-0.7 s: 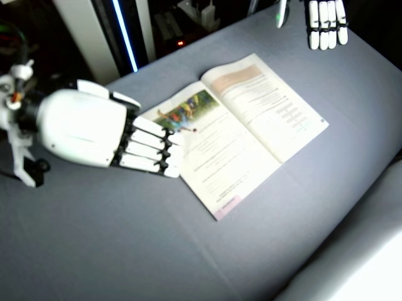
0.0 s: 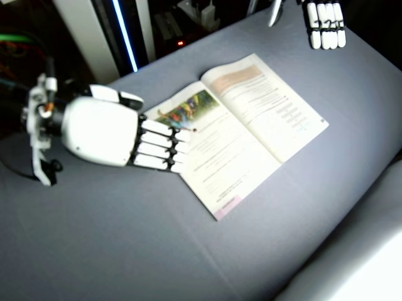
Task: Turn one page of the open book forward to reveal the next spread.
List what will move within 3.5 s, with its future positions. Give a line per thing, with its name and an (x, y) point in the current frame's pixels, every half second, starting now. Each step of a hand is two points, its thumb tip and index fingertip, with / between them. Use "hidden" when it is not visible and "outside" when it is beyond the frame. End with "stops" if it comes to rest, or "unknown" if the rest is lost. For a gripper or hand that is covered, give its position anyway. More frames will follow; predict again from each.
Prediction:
printed book page: (209, 144) (209, 144) (213, 141) (226, 131) (245, 118) (259, 107) (273, 105) (269, 107)
left robot hand: (143, 102)/(190, 135) (142, 108)/(185, 139) (148, 108)/(189, 137) (166, 99)/(210, 125) (196, 86)/(237, 105) (223, 65)/(257, 77) (245, 27)/(277, 32) (242, 2)/(274, 1)
right robot hand: (270, 26)/(317, 48) (270, 27)/(316, 50) (271, 28)/(316, 51) (272, 27)/(317, 50) (275, 25)/(322, 47) (280, 22)/(329, 42) (290, 17)/(345, 33) (291, 17)/(347, 33)

